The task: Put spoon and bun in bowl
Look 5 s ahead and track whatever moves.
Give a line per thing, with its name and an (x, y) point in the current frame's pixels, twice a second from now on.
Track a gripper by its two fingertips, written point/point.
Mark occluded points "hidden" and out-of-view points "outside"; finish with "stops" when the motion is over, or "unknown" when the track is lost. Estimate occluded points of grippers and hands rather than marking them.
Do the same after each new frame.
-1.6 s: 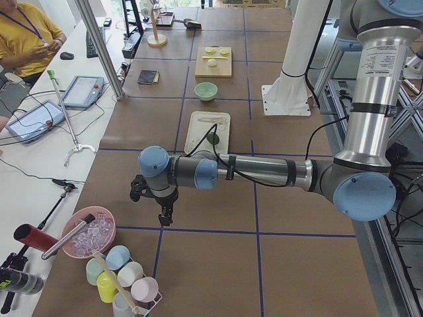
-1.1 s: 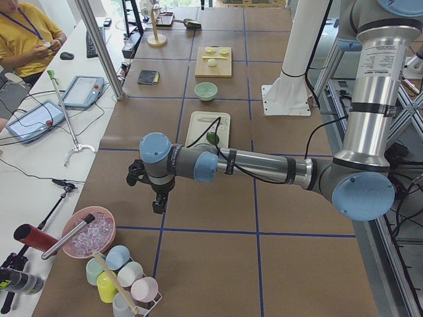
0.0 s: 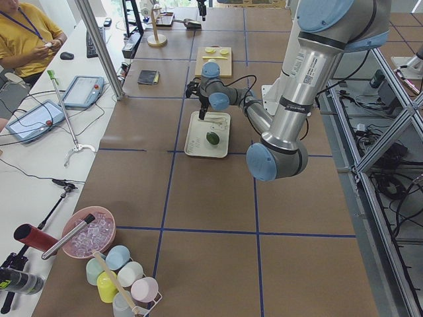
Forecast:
white spoon: (210, 120) (210, 120) (210, 118) (210, 114) (210, 111) (206, 103) (202, 96) (198, 89) stops
left gripper (near arm): (200, 120)/(203, 119) (202, 124)/(205, 122) (204, 124)/(206, 122) (204, 118)/(206, 115) (204, 111)/(207, 109) (202, 105)/(204, 103) (199, 99)/(201, 97) (196, 92)/(199, 90) (195, 94)/(198, 93) (194, 97)/(197, 96) (193, 100)/(196, 98)
right gripper (far arm): (203, 20)/(205, 20) (203, 21)/(205, 21) (204, 22)/(206, 21) (204, 23)/(206, 22) (204, 24)/(206, 23) (203, 30)/(205, 29) (202, 36)/(203, 35) (201, 43)/(202, 41) (205, 50)/(206, 48) (209, 58)/(210, 55) (212, 64)/(213, 60)

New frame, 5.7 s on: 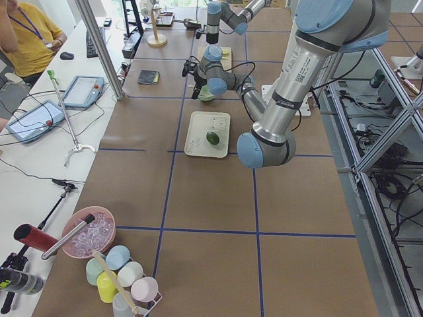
left gripper (near arm): (193, 99)/(196, 98) (189, 95)/(193, 94) (186, 95)/(189, 94) (184, 104)/(187, 103) (178, 125)/(181, 124) (169, 159)/(173, 157) (160, 193)/(164, 191) (159, 206)/(164, 204) (161, 211)/(166, 209) (163, 216)/(168, 214) (165, 222)/(170, 219)
right gripper (far arm): (211, 61)/(213, 58) (209, 71)/(211, 67) (207, 73)/(208, 70) (203, 62)/(205, 60) (200, 56)/(203, 54) outside outside outside outside outside outside

